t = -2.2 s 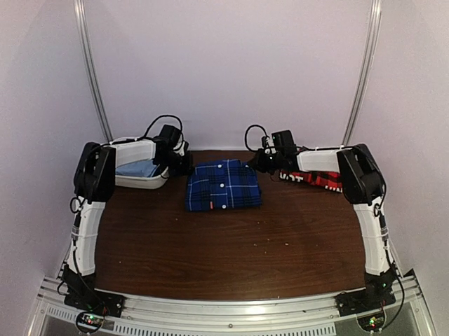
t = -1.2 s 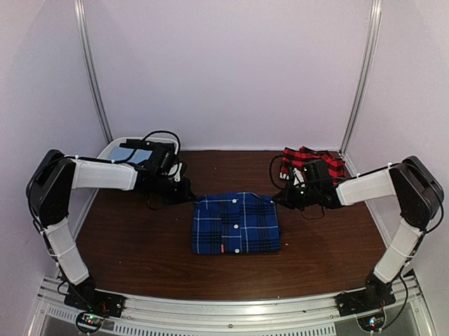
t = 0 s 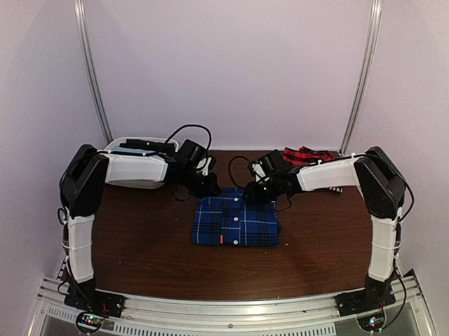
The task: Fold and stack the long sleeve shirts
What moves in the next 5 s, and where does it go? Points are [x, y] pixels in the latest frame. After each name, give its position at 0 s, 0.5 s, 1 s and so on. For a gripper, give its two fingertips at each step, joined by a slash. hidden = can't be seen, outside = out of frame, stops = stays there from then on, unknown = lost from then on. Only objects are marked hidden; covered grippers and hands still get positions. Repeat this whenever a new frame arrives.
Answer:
blue plaid shirt: [235, 218] [235, 218] [235, 218] [235, 218] [235, 218] [236, 218] [232, 218] [212, 217] [193, 214] [181, 195] [182, 190]
robot's left gripper: [218, 193]/[220, 193] [215, 191]/[217, 190] [195, 184]/[202, 183] [189, 211]/[198, 208] [192, 220]/[202, 217] [198, 222]/[204, 221] [204, 221]/[205, 221] [178, 211]/[179, 211] [164, 203]/[164, 203] [177, 163]/[177, 163] [189, 168]/[189, 168]
robot's right gripper: [244, 197]/[251, 197] [255, 193]/[262, 194] [260, 191]/[268, 191] [262, 186]/[269, 186] [265, 205]/[270, 205] [267, 206]/[272, 206] [269, 203]/[274, 202] [246, 198]/[253, 197] [216, 218]/[221, 217] [187, 211]/[192, 211] [183, 212]/[189, 213]

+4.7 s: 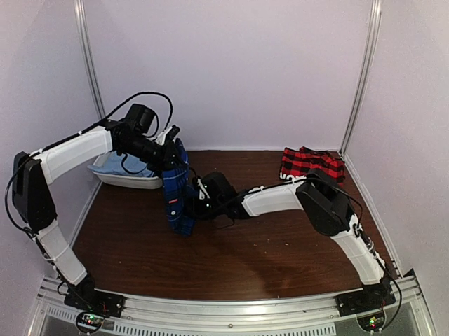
blue plaid shirt: [180, 189] [184, 190] [203, 199] [227, 212] [227, 212] [227, 212] [229, 214] [218, 222] [215, 226] stops
robot's left gripper: [186, 168]/[186, 168] [193, 172]/[194, 172] [222, 186]/[223, 186] [258, 203]/[273, 202] [187, 196]/[200, 193] [185, 209]/[199, 206] [197, 214]/[200, 213] [182, 218]/[182, 218] [169, 230]/[179, 228] [172, 215]/[181, 213] [208, 223]/[216, 222]
robot's right gripper: [182, 211]/[186, 212] [191, 205]/[198, 207] [242, 165]/[250, 170] [274, 187]/[286, 192] [265, 206]/[278, 208] [259, 209]/[273, 210] [259, 207]/[263, 207] [247, 208]/[248, 208] [253, 214]/[261, 213] [247, 230]/[251, 229] [242, 250]/[246, 249]

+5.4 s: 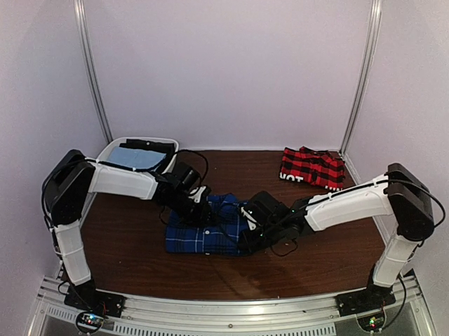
blue plaid shirt: [208, 225] [191, 223] stops
red and black checked shirt: [312, 169] [312, 169] [312, 169] [312, 169] [311, 171] [304, 188] [287, 207] [282, 212] stops
robot's left gripper: [208, 226]/[215, 224] [187, 224]/[195, 223] [189, 216]/[198, 215] [191, 201]/[201, 199] [191, 200]/[201, 199] [191, 200]/[201, 199] [185, 208]/[195, 207] [163, 205]/[174, 203] [139, 216]/[151, 211] [145, 227]/[157, 222] [151, 227]/[159, 223]
robot's right gripper: [239, 246]/[246, 244] [271, 193]/[281, 193] [291, 166]/[301, 167] [303, 158]/[315, 160] [300, 169]/[316, 170] [290, 190]/[307, 190] [268, 213]/[285, 212] [267, 212]/[286, 212] [229, 206]/[248, 204] [221, 224]/[237, 222] [216, 224]/[229, 223]

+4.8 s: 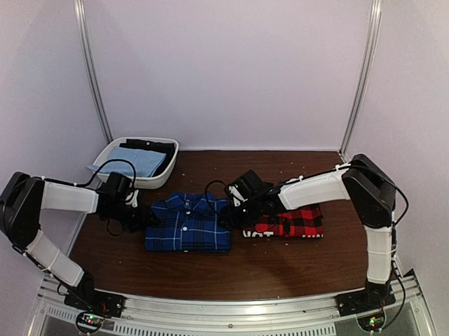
blue plaid shirt: [188, 224] [190, 221] [195, 210] [234, 194] [273, 193] [285, 199] [285, 208] stops
robot's left gripper: [148, 227]/[159, 222] [158, 226]/[158, 226] [166, 205]/[166, 205] [202, 184]/[202, 184] [248, 189]/[249, 189] [256, 195]/[256, 195] [248, 211]/[254, 209] [233, 198]/[251, 193] [191, 176]/[213, 168] [172, 175]/[194, 167] [171, 176]/[193, 168]
robot's right gripper: [218, 224]/[232, 223] [218, 220]/[220, 220] [219, 207]/[220, 207] [255, 182]/[256, 182] [303, 188]/[304, 188] [313, 193]/[314, 193] [313, 209]/[327, 210] [304, 182]/[327, 184] [247, 180]/[270, 179] [210, 186]/[232, 186] [210, 196]/[232, 196]

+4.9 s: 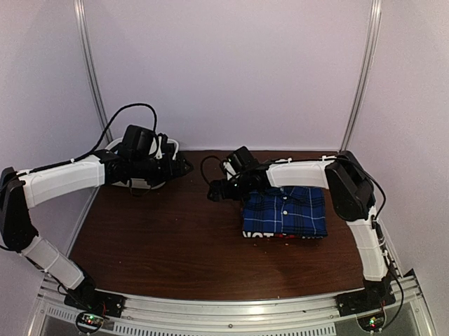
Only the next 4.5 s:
blue plaid shirt: [285, 209] [290, 210] [320, 225] [342, 237] [351, 240] stops
red and black checked shirt: [282, 212] [288, 213] [317, 227] [338, 240] [347, 244] stops
robot's left gripper: [171, 176]/[192, 168] [172, 178]/[193, 169] [174, 182]/[196, 174] [176, 186]/[198, 178] [177, 186]/[198, 178] [177, 184]/[199, 176] [174, 172]/[196, 166] [169, 159]/[191, 154] stops
robot's right gripper: [210, 196]/[232, 196] [223, 197]/[245, 199] [257, 202]/[279, 206] [277, 219]/[299, 223] [286, 230]/[308, 234] [283, 218]/[304, 223] [267, 172]/[287, 178] [269, 143]/[289, 149] [275, 137]/[296, 145] [276, 137]/[297, 145]

